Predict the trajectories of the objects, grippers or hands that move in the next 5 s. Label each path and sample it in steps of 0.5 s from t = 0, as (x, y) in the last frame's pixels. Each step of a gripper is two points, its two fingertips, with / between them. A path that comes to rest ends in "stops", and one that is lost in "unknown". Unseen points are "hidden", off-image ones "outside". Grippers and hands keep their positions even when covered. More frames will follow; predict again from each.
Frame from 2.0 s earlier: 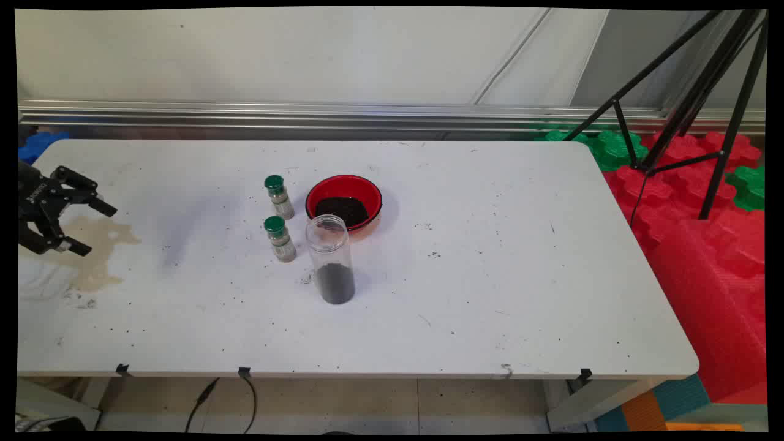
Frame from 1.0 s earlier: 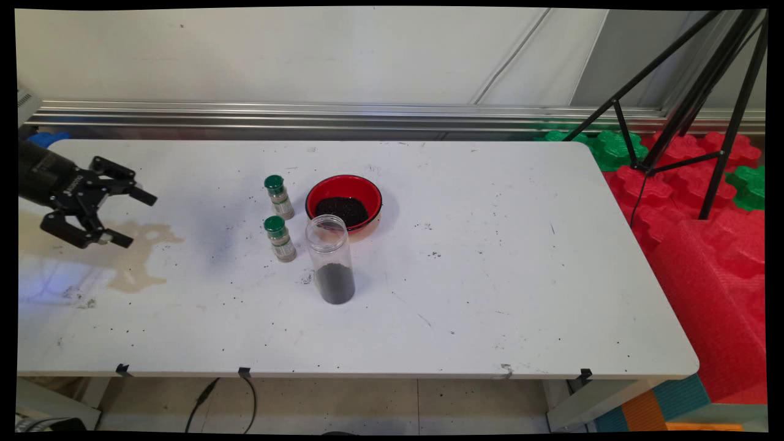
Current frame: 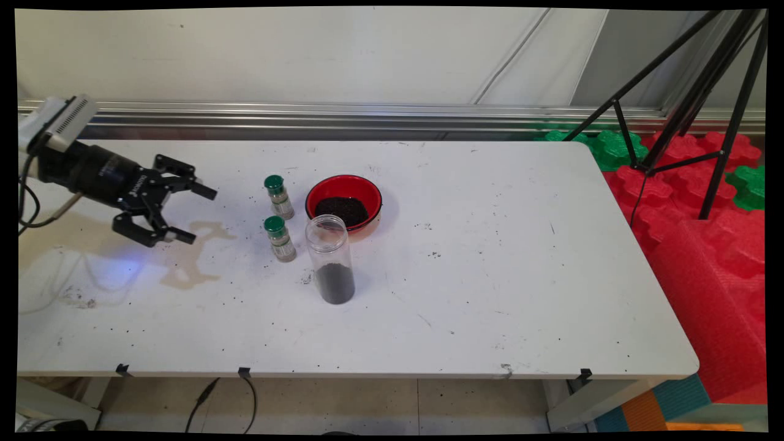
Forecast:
clear jar with dark grains: (331, 261) (331, 261) (331, 261) (331, 261) (331, 261) (331, 261) (332, 260) (332, 258) (334, 252) (339, 213) (344, 173)
black two-finger robot gripper: (214, 195)/(194, 239) (243, 195)/(222, 241) (267, 201)/(245, 248) (290, 213)/(266, 259) (311, 224)/(289, 269) (325, 229)/(304, 275) (330, 230)/(311, 273) (334, 232)/(318, 271) (338, 228)/(324, 263) (341, 189)/(330, 223) (343, 150)/(337, 183)

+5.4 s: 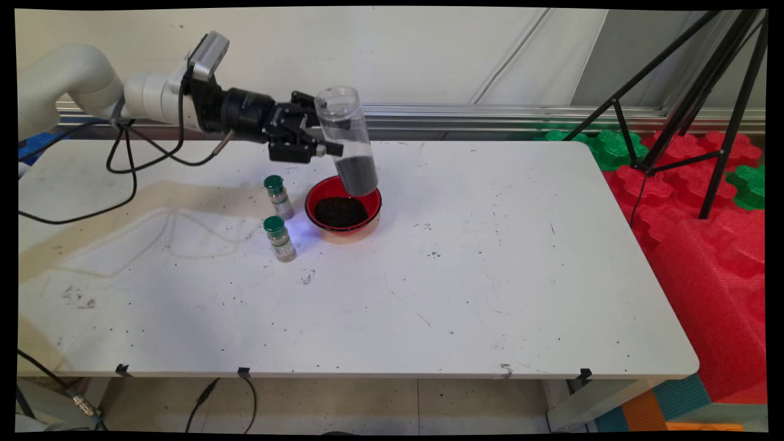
clear jar with dark grains: (348, 142) (344, 128) (340, 114) (337, 109) (333, 113) (332, 110) (331, 106) (330, 121) (331, 128) (332, 134) (335, 128)
black two-finger robot gripper: (345, 119)/(342, 151) (342, 107)/(339, 138) (339, 95)/(337, 125) (337, 92)/(335, 122) (336, 97)/(333, 128) (335, 92)/(331, 125) (334, 90)/(330, 123) (333, 108)/(328, 136) (334, 118)/(329, 141) stops

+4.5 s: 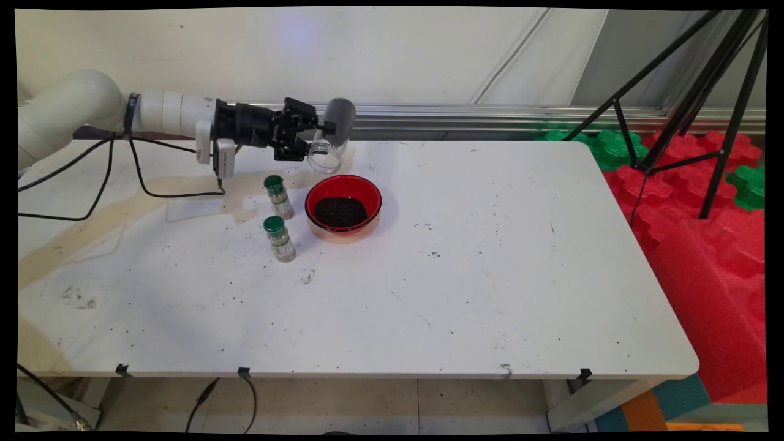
clear jar with dark grains: (332, 135) (335, 128) (337, 121) (338, 118) (338, 116) (338, 114) (337, 121) (336, 126) (334, 127) (331, 124) (329, 116)
black two-finger robot gripper: (334, 126)/(330, 146) (336, 122)/(332, 140) (338, 118)/(334, 135) (338, 115)/(334, 131) (338, 113)/(334, 129) (338, 112)/(334, 126) (338, 117)/(333, 135) (337, 119)/(332, 140) (336, 117)/(331, 142) (335, 109)/(330, 140) (333, 100)/(330, 134)

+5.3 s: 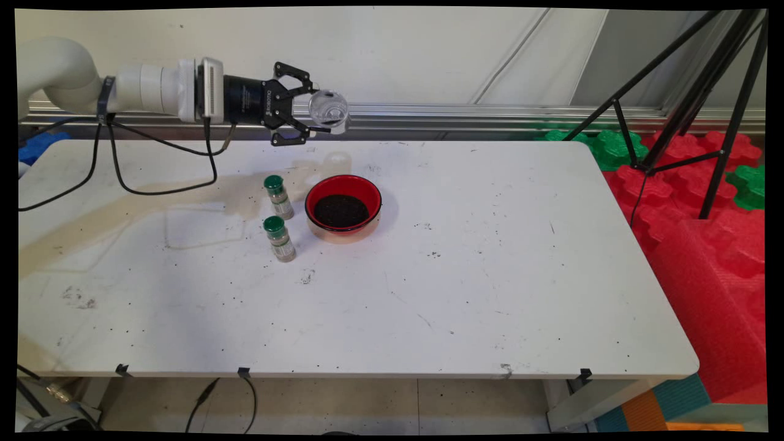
clear jar with dark grains: (328, 111) (330, 105) (331, 101) (330, 100) (329, 105) (327, 127) (323, 163) (320, 199) (320, 230) (323, 245) (327, 252)
black two-finger robot gripper: (332, 94)/(330, 130) (332, 87)/(331, 122) (331, 82)/(331, 115) (330, 82)/(329, 113) (329, 88)/(326, 117) (327, 108)/(322, 138) (324, 141)/(318, 174) (322, 175)/(313, 210) (323, 206)/(312, 243) (330, 220)/(318, 257) (333, 227)/(322, 264)

